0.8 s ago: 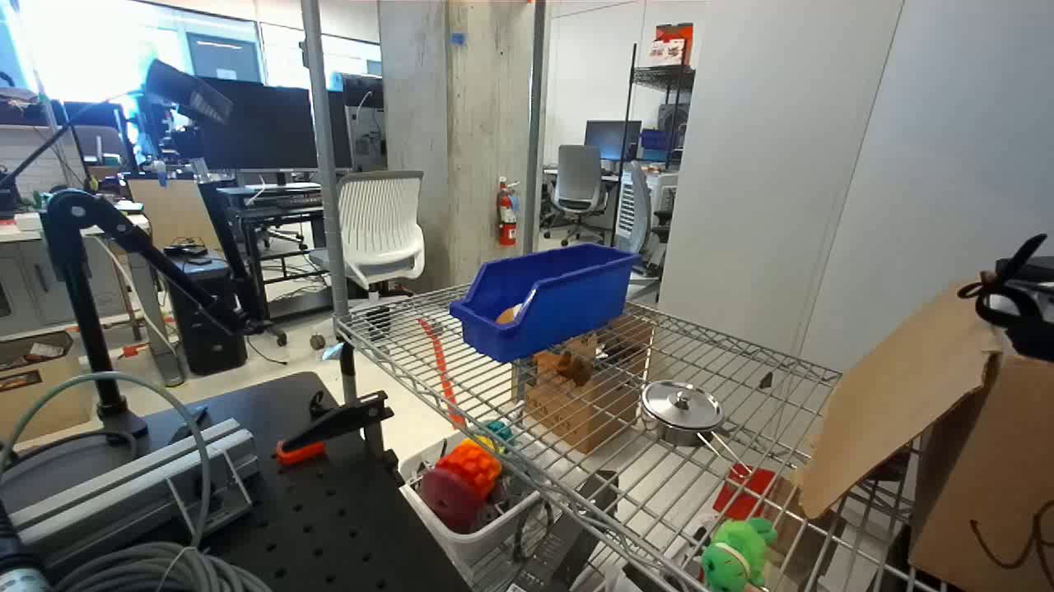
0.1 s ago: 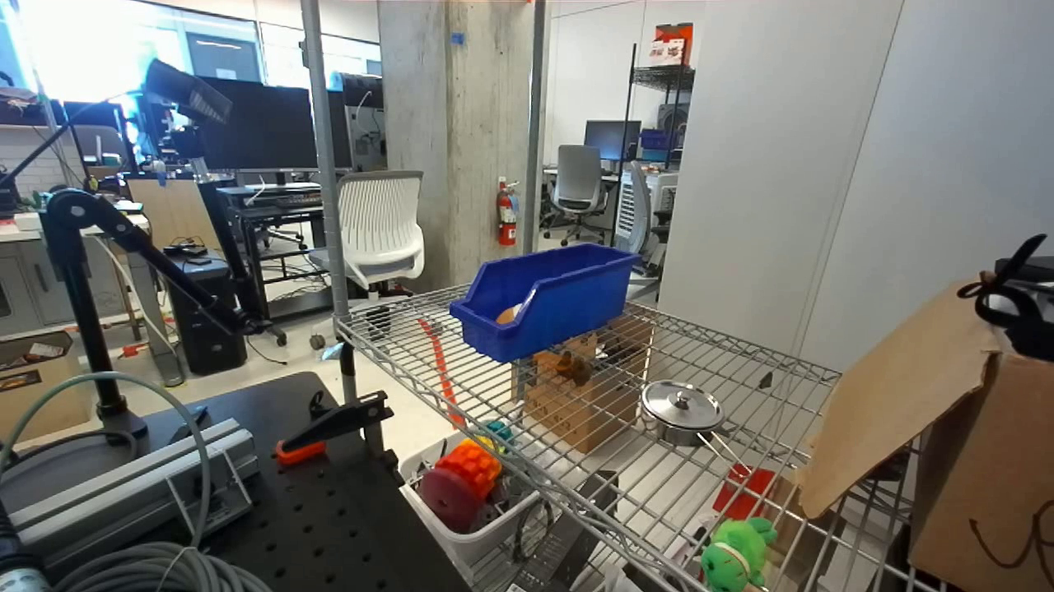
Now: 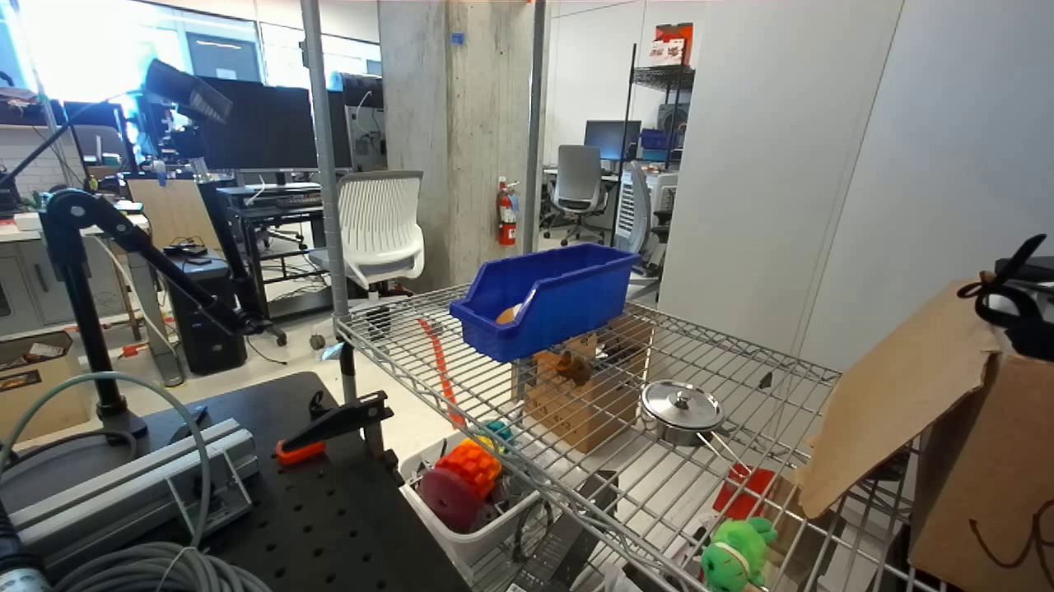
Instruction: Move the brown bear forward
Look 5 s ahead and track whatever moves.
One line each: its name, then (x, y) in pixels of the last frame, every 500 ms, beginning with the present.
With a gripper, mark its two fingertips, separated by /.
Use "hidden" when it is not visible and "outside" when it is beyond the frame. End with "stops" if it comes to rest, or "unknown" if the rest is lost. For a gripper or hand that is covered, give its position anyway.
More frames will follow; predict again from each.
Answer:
brown plush bear: (571, 367) (571, 367) (571, 367) (571, 367) (571, 367) (571, 368) (577, 360) (570, 347) (503, 352) (524, 392) (560, 423)
gripper: outside (609, 143)/(541, 123) (584, 302)/(537, 275) (591, 348)/(544, 327) (602, 358)/(555, 338) (594, 385)/(560, 368) (575, 379)/(564, 374) (590, 352)/(580, 350) (509, 365)/(498, 361) (529, 407)/(518, 400) (574, 456)/(564, 449)

